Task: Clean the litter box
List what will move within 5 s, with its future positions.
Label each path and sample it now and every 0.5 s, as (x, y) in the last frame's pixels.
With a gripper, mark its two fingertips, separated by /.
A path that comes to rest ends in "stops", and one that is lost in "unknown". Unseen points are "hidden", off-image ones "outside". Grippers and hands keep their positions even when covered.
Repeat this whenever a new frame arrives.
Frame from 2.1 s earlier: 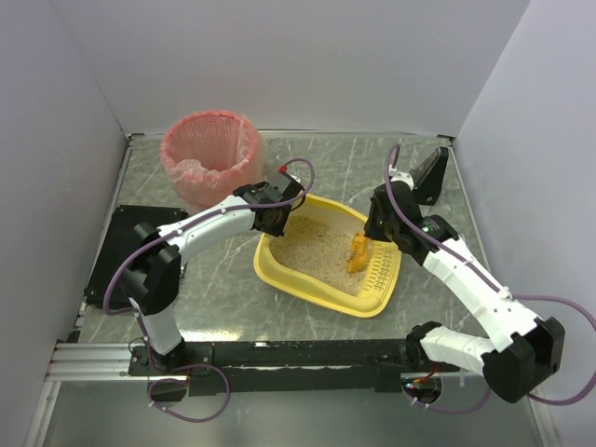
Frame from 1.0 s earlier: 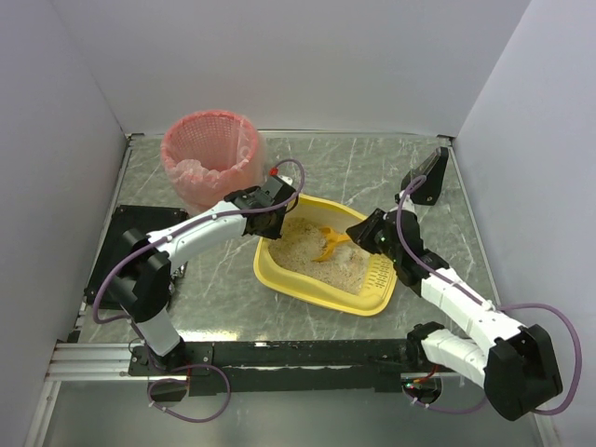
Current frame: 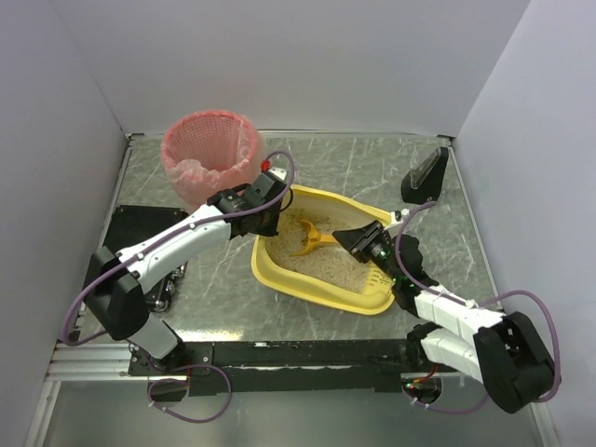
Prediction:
yellow litter box: (324, 250) (326, 251) (315, 253) (317, 258) (318, 263) (320, 268) stops
orange slotted scoop: (315, 237) (315, 234) (323, 235) (327, 233) (332, 238) (333, 245) (336, 243) (338, 240) (338, 237) stops
robot's left gripper: (267, 227)/(272, 228) (264, 231)/(269, 232) (254, 238)/(258, 239) (257, 237)/(262, 238) (260, 234)/(264, 235) (271, 227)/(274, 229) (283, 217)/(285, 220) (290, 200)/(300, 218) (281, 169)/(303, 193) (236, 197)/(269, 201) (222, 207)/(255, 204)
robot's right gripper: (333, 233)/(335, 235) (345, 230)/(346, 233) (354, 233)/(355, 235) (361, 230)/(360, 232) (367, 233)/(366, 236) (368, 239)/(367, 241) (369, 234)/(369, 236) (363, 229)/(364, 230) (366, 231)/(367, 233) (373, 227)/(372, 229) (370, 228)/(368, 231)

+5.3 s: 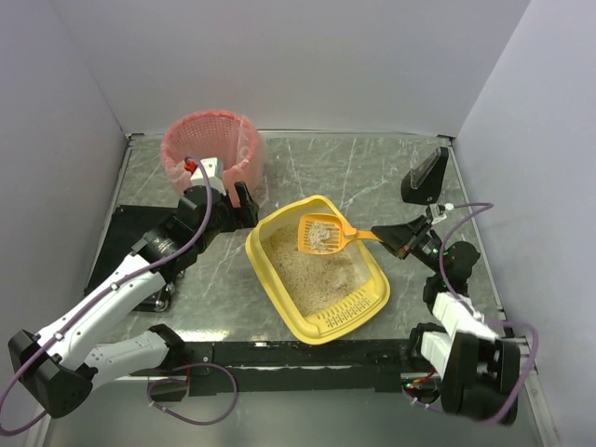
orange slotted scoop: (338, 234) (339, 234) (338, 236) (335, 229) (318, 207) (284, 164) (251, 129) (236, 125) (234, 129) (261, 131) (349, 190)
grey litter clump: (320, 234) (321, 237) (320, 244) (314, 240) (297, 219) (264, 177) (233, 142) hidden hidden hidden hidden
robot's left gripper: (224, 209)/(257, 206) (226, 213)/(259, 210) (221, 218)/(254, 214) (213, 221)/(246, 214) (191, 239)/(220, 221) (188, 247)/(215, 227) (182, 253)/(208, 231) (178, 259)/(203, 237) (182, 261)/(206, 239) (190, 255)/(214, 234) (227, 242)/(254, 228)
robot's right gripper: (372, 227)/(372, 229) (372, 228)/(372, 229) (373, 230)/(373, 232) (372, 223)/(372, 225) (356, 197)/(356, 199) (330, 166)/(330, 169) (281, 107)/(282, 111) (252, 123)/(256, 123) (242, 118)/(246, 115) (283, 113)/(288, 111) (367, 181)/(373, 180)

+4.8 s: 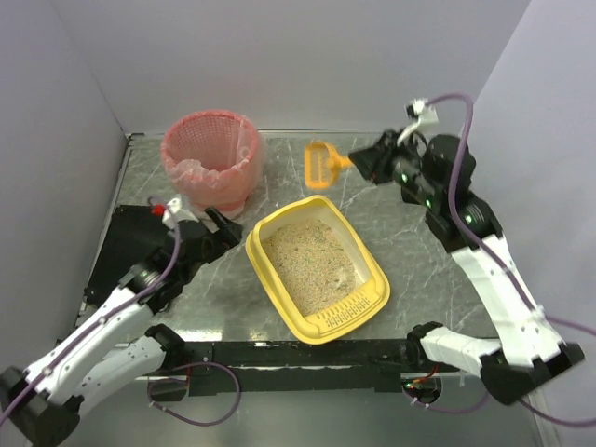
orange slotted scoop: (328, 164) (344, 206) (338, 230) (326, 236) (319, 233) (314, 234) (311, 236) (307, 243) (301, 249) (301, 250) (309, 241)
robot's left gripper: (215, 243)/(241, 226) (238, 238)/(264, 225) (242, 241)/(269, 229) (242, 242)/(269, 230) (242, 244)/(268, 232) (244, 245)/(270, 234) (245, 246)/(270, 235) (246, 246)/(270, 236) stops
robot's right gripper: (351, 153)/(357, 153) (349, 211)/(354, 208) (317, 218)/(321, 214) (304, 219)/(308, 215) (298, 218)/(303, 215) (312, 213)/(316, 211) (310, 216)/(315, 216) (313, 227)/(317, 228) (314, 244)/(318, 245) (320, 247)/(323, 248) (333, 242)/(336, 244)

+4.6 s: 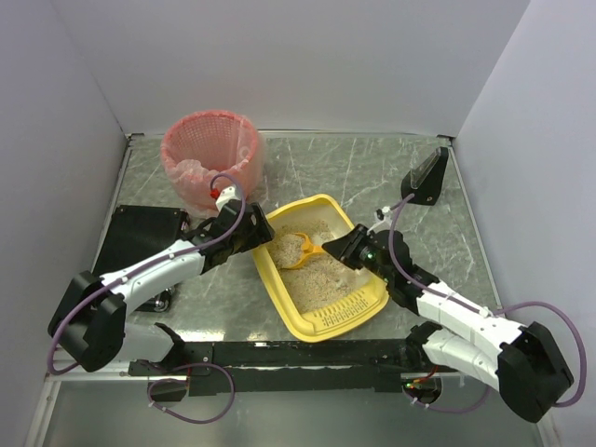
orange slotted scoop: (301, 250) (313, 237) (325, 227) (333, 236) (336, 239) (336, 240) (338, 236) (342, 233) (340, 230) stops
robot's left gripper: (249, 241)/(273, 232) (248, 243)/(271, 233) (248, 242)/(271, 234) (249, 238)/(271, 232) (264, 224)/(280, 225) (277, 215)/(289, 219) (279, 209)/(298, 216) (277, 196)/(304, 202) (257, 197)/(286, 197) (238, 205)/(268, 201) (237, 210)/(267, 205)
robot's right gripper: (324, 244)/(327, 246) (339, 238)/(341, 240) (354, 232)/(355, 234) (363, 237)/(364, 238) (366, 237)/(367, 238) (369, 233)/(370, 234) (371, 233)/(372, 235) (374, 235)/(374, 237) (375, 229)/(376, 230) (374, 226)/(373, 228) (372, 229)/(370, 232)

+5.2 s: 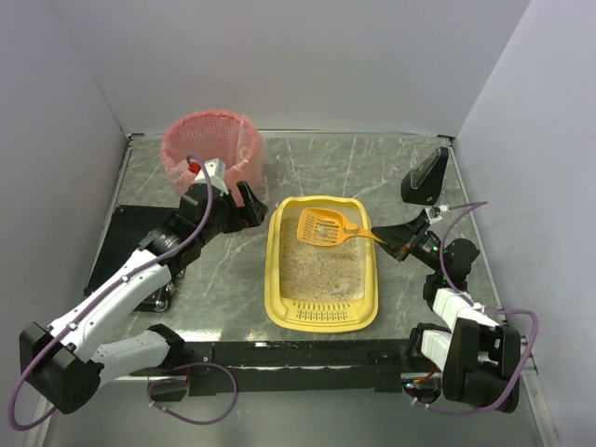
orange slotted scoop: (336, 228) (335, 219) (320, 196) (253, 135) (228, 126) (256, 144) (320, 190) (333, 231) (324, 233) (315, 226) (311, 231)
grey litter clump: (321, 230) (319, 222) (303, 197) (236, 140) (213, 122) hidden hidden hidden hidden hidden hidden
robot's left gripper: (237, 213)/(266, 207) (233, 216)/(263, 210) (205, 224)/(234, 210) (177, 244)/(203, 222) (174, 252)/(199, 230) (190, 247)/(216, 228) (235, 231)/(260, 220) (264, 223)/(290, 216) (267, 233)/(294, 227) stops
robot's right gripper: (372, 228)/(371, 231) (374, 226)/(373, 229) (360, 198)/(359, 201) (285, 121)/(286, 124) (251, 125)/(255, 125) (258, 116)/(262, 114) (362, 201)/(366, 200) (354, 231)/(358, 233) (342, 226)/(346, 229) (333, 221)/(335, 223) (329, 233)/(331, 236)

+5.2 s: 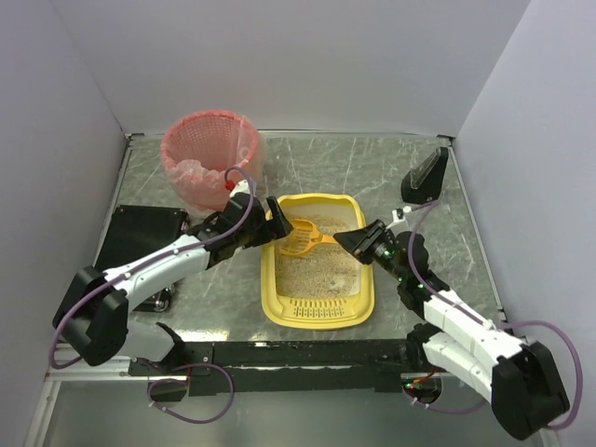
orange slotted scoop: (310, 237) (323, 241) (331, 245) (335, 237) (310, 194) (267, 144) (241, 120) (234, 126) (253, 157) (290, 206) (320, 247)
robot's left gripper: (264, 236)/(291, 227) (257, 230)/(284, 220) (251, 226)/(277, 215) (243, 226)/(270, 214) (216, 234)/(242, 218) (200, 243)/(225, 224) (195, 247)/(220, 227) (195, 251)/(219, 231) (194, 250)/(218, 230) (222, 243)/(246, 229) (233, 236)/(258, 224)
robot's right gripper: (335, 234)/(337, 237) (356, 239)/(357, 241) (367, 241)/(367, 243) (371, 231)/(371, 233) (361, 214)/(361, 216) (309, 138)/(310, 141) (257, 122)/(261, 123) (239, 133)/(244, 130) (257, 121)/(262, 119) (333, 186)/(337, 184) (339, 236)/(343, 235)

